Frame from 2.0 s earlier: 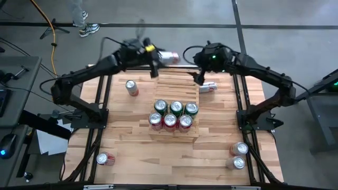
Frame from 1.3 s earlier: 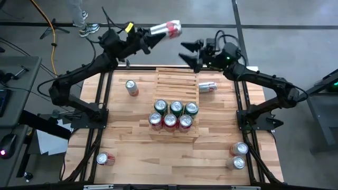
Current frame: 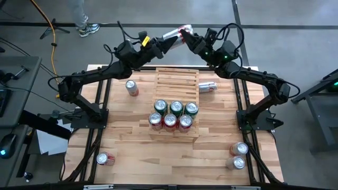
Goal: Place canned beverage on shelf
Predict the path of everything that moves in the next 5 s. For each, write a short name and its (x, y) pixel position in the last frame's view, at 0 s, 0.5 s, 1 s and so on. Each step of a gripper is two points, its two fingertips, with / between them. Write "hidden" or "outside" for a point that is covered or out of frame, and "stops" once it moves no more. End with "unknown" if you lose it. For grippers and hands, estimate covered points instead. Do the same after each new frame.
silver Diet Coke can: (177, 36) (187, 40) (191, 62) (191, 84) (191, 90) stops
robot's left gripper: (174, 34)/(175, 36) (171, 33)/(170, 36) (142, 30)/(148, 36) (138, 47)/(141, 50) (136, 46)/(139, 50) (136, 46)/(139, 50) (136, 46)/(139, 50) (141, 53)/(144, 60) (146, 60)/(146, 60) (164, 52)/(164, 52) (169, 54)/(169, 54)
robot's right gripper: (181, 30)/(180, 28) (186, 27)/(185, 25) (188, 68)/(190, 58) (186, 89)/(188, 80) (184, 93)/(186, 84) (183, 94)/(185, 83) (183, 88)/(185, 77) (200, 80)/(204, 71) (200, 76)/(202, 73) (181, 68)/(181, 68) (169, 64)/(169, 64)

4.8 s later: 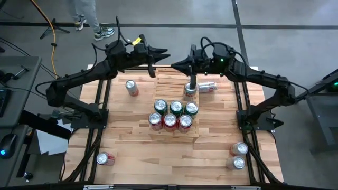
silver Diet Coke can: (190, 92) (190, 92) (190, 92) (190, 92) (190, 92) (190, 92) (190, 92) (187, 94) (184, 96) (184, 94) (180, 95)
robot's left gripper: (168, 51)/(168, 51) (170, 57)/(170, 57) (172, 64)/(172, 65) (172, 69)/(172, 69) (170, 63)/(170, 63) (156, 62)/(156, 62) (147, 59)/(147, 59) (147, 59)/(147, 59) stops
robot's right gripper: (172, 66)/(172, 66) (169, 62)/(169, 62) (170, 60)/(170, 60) (170, 60)/(170, 60) (175, 58)/(175, 58) (196, 77)/(196, 77) (197, 85)/(197, 85) (189, 90)/(189, 90) (188, 84)/(188, 84) (194, 93)/(194, 93) (187, 92)/(187, 92)

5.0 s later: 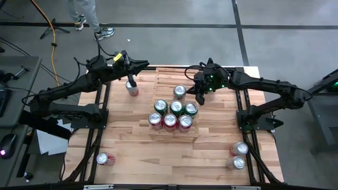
silver Diet Coke can: (180, 95) (173, 95) (170, 95) (167, 96) (167, 96) (166, 96) stops
robot's right gripper: (187, 92)/(187, 92) (181, 90)/(181, 90) (176, 89)/(176, 89) (174, 90)/(174, 90) (173, 92)/(173, 92) (171, 89)/(171, 89) (165, 85)/(165, 85) (164, 86)/(164, 86) (165, 82)/(165, 82) (176, 72)/(176, 72) (187, 68)/(187, 68)

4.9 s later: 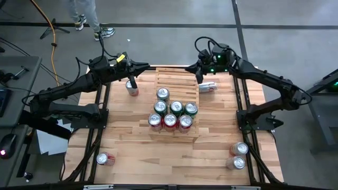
silver Diet Coke can: (208, 87) (208, 87) (208, 87) (208, 87) (208, 87) (208, 87) (211, 83) (216, 72) (198, 66) (182, 71) (177, 73)
robot's left gripper: (149, 64)/(149, 64) (149, 64)/(149, 64) (149, 65)/(149, 65) (149, 67)/(149, 67) (149, 66)/(149, 66) (149, 66)/(149, 66) (148, 62)/(149, 65) (149, 52)/(153, 61) (164, 55)/(166, 67) (172, 60)/(174, 73) (174, 66)/(175, 79)
robot's right gripper: (185, 69)/(185, 69) (204, 68)/(207, 66) (212, 84)/(218, 74) (211, 91)/(215, 82) (210, 92)/(212, 82) (211, 94)/(213, 85) (215, 90)/(218, 83) (218, 80)/(224, 74) (198, 75)/(203, 67) (184, 79)/(187, 70) (180, 80)/(183, 70)

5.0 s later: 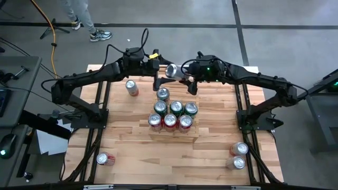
silver Diet Coke can: (177, 73) (176, 73) (175, 73) (172, 68) (163, 55) (155, 42) (157, 41) (166, 48) (173, 54) (177, 56) (193, 66)
robot's left gripper: (174, 66)/(175, 79) (178, 69)/(178, 81) (178, 68)/(178, 78) (176, 63)/(177, 73) (163, 46)/(166, 56) (147, 32)/(147, 35) (157, 39)/(150, 37) (165, 45)/(161, 42) (173, 54)/(169, 49) (174, 52)/(170, 48) (144, 31)/(146, 35)
robot's right gripper: (180, 80)/(183, 70) (178, 82)/(180, 72) (177, 82)/(180, 72) (177, 82)/(180, 69) (181, 75)/(187, 62) (177, 63)/(180, 53) (172, 58)/(177, 43) (172, 57)/(177, 40) (169, 63)/(173, 46) (174, 55)/(178, 43) (189, 74)/(192, 65)

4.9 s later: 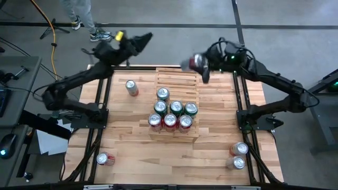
silver Diet Coke can: (193, 63) (193, 80) (193, 93) (193, 94) (193, 94) (193, 94) (193, 94) (193, 94) (192, 95) (189, 97) (189, 94)
robot's left gripper: (153, 34)/(152, 35) (130, 36)/(137, 41) (132, 37)/(139, 42) (132, 37)/(139, 42) (132, 37)/(139, 42) (135, 44)/(141, 48) (143, 66)/(143, 66) (142, 73)/(142, 73) stops
robot's right gripper: (189, 64)/(193, 54) (185, 91)/(187, 81) (189, 95)/(193, 87) (188, 96)/(192, 86) (186, 90)/(189, 79) (201, 77)/(207, 69) (210, 81)/(211, 80) (202, 87)/(202, 87) (194, 89)/(194, 89) (189, 87)/(189, 87) (197, 86)/(197, 86)

